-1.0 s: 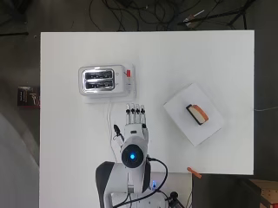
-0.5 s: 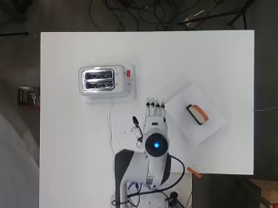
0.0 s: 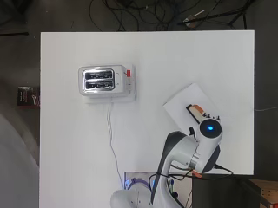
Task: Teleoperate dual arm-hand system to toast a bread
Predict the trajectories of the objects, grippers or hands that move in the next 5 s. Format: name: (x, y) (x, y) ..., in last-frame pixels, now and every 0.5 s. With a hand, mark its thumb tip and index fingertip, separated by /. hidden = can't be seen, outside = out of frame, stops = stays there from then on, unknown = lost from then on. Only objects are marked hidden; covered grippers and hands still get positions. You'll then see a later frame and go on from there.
slice of bread: (199, 114) (199, 114) (199, 114) (199, 112) (188, 105) (159, 88) hidden hidden (85, 69) hidden (106, 69)
white five-fingered robot hand: (191, 127)/(204, 113) (199, 119)/(211, 104) (197, 117)/(206, 103) (196, 115)/(203, 104) (187, 108)/(191, 99) (136, 86)/(138, 76) (93, 79)/(95, 67) (80, 76)/(81, 64) (84, 74)/(86, 63) (100, 71)/(104, 60) (107, 72)/(111, 62)

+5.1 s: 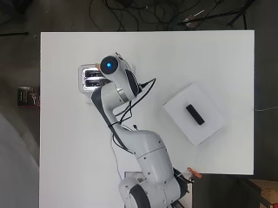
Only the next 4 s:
slice of bread: (106, 69) (103, 69) (101, 71) (100, 74) stops
white five-fingered robot hand: (107, 72)/(112, 62) (104, 73)/(106, 62) (103, 75)/(106, 60) (102, 78)/(106, 58) (140, 72)/(154, 54) (127, 72)/(137, 54) (127, 73)/(138, 57) (129, 75)/(142, 61) (116, 82)/(127, 62)

